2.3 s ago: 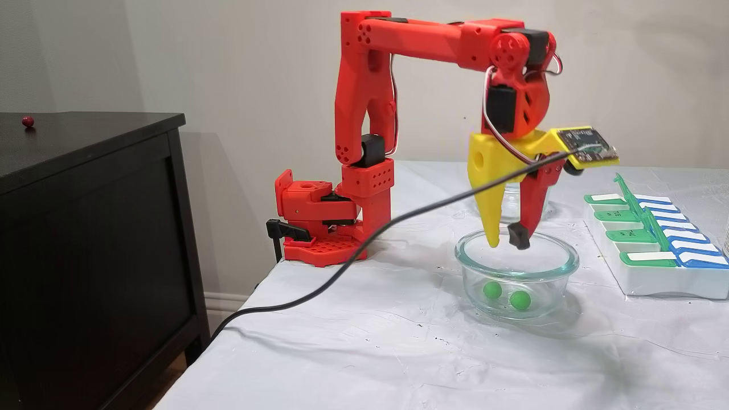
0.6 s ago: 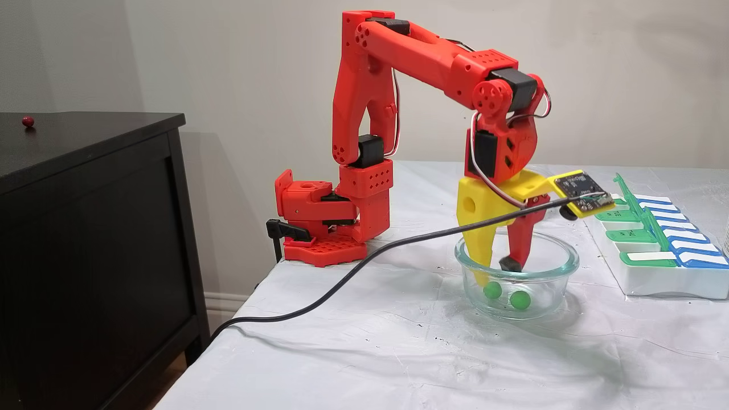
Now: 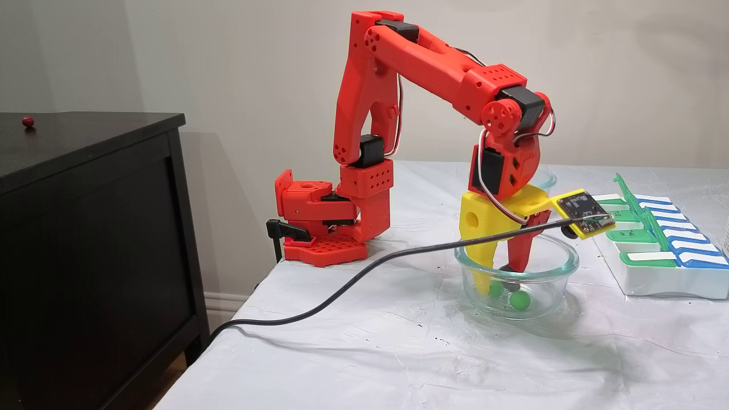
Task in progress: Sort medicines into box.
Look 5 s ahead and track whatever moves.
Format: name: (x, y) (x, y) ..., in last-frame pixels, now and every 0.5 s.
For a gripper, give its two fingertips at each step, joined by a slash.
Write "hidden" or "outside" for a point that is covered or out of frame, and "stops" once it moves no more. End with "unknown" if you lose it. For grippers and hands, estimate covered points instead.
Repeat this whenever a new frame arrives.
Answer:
small green ball: (493, 289) (494, 289) (492, 287) (554, 216) (592, 191) (612, 189) (615, 195) (627, 194) (603, 192) (597, 201) (609, 210)
yellow and red gripper: (483, 295)/(509, 288) (484, 298)/(509, 290) (481, 294)/(501, 289) (543, 226)/(566, 219) (582, 203)/(603, 193) (604, 199)/(622, 189) (609, 206)/(626, 193) (623, 206)/(637, 191) (598, 204)/(616, 191) (591, 212)/(609, 200) (604, 221)/(622, 209)

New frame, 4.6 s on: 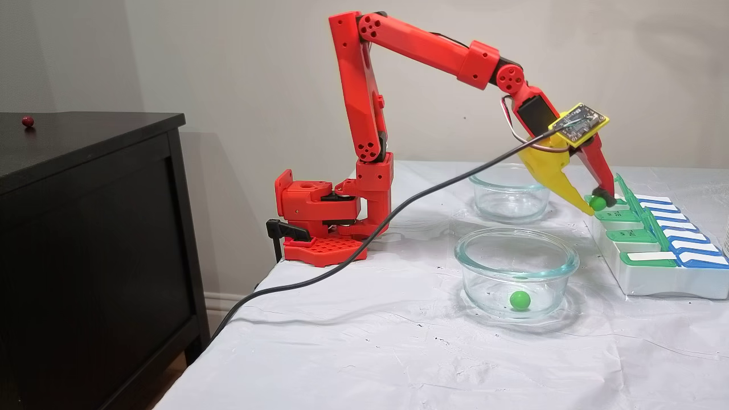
small green ball: (597, 204) (612, 212) hidden hidden hidden hidden hidden hidden hidden hidden hidden
yellow and red gripper: (591, 214)/(609, 203) (607, 223)/(625, 211) (614, 225)/(631, 212) (613, 223)/(632, 209) (613, 220)/(632, 206) (588, 217)/(603, 207) (557, 213)/(567, 208) (529, 243)/(551, 239) (500, 272)/(534, 270) (504, 290)/(543, 285) (507, 302)/(543, 296)

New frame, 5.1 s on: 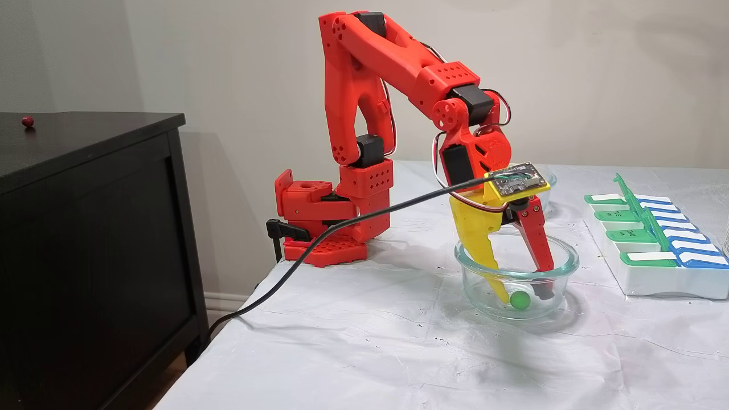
small green ball: (519, 301) (523, 301) (526, 301) (569, 197) (605, 188) (623, 211) (630, 231) hidden hidden hidden hidden
yellow and red gripper: (507, 303)/(542, 297) (511, 308)/(543, 302) (515, 310)/(540, 303) (560, 209)/(581, 196) (597, 201)/(617, 187) (615, 223)/(635, 210) (622, 242)/(642, 229) (622, 242)/(640, 230) (621, 234)/(636, 224) (623, 209)/(634, 200) (631, 148)/(638, 141)

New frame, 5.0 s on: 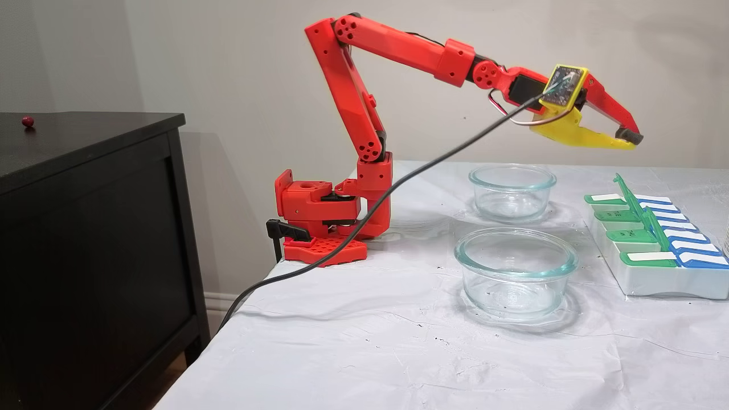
green pill box lid: (623, 188) (624, 188) (628, 188) (632, 187) (621, 192) (616, 198) (611, 203) stops
yellow and red gripper: (631, 148)/(638, 141) (627, 160)/(634, 153) (631, 173)/(638, 166) (646, 166)/(653, 159) (646, 168)/(653, 162) (630, 188)/(638, 184) (612, 197)/(620, 194) (606, 202)/(615, 199) (620, 189)/(628, 184) (646, 174)/(655, 168) (635, 202)/(644, 197)

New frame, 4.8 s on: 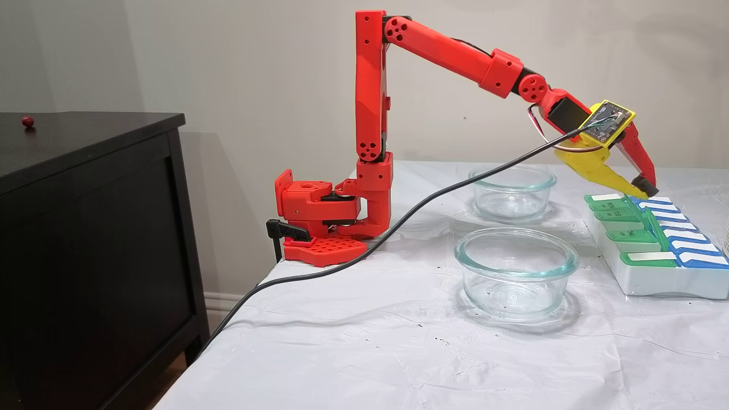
green pill box lid: (634, 210) (629, 215) (626, 219) (623, 223) stops
green pill box lid: (656, 229) (656, 229) (656, 229) (656, 229) (656, 229) (656, 229) (656, 229) (652, 233) (645, 239) (638, 245) (638, 245)
yellow and red gripper: (645, 199)/(654, 194) (616, 206)/(625, 203) (613, 215)/(622, 211) (610, 224)/(619, 219) (618, 224)/(627, 219) (644, 211)/(652, 205) (669, 198)/(677, 191) (668, 203)/(676, 197) (650, 222)/(659, 217) (632, 240)/(641, 237) (616, 241)/(625, 237)

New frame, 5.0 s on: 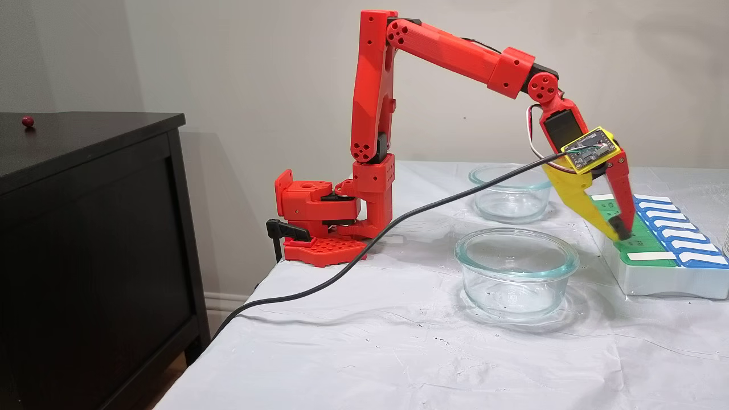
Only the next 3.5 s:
yellow and red gripper: (616, 241)/(625, 237) (591, 253)/(600, 251) (538, 248)/(547, 245) (485, 243)/(495, 240) (444, 239)/(452, 236) stops

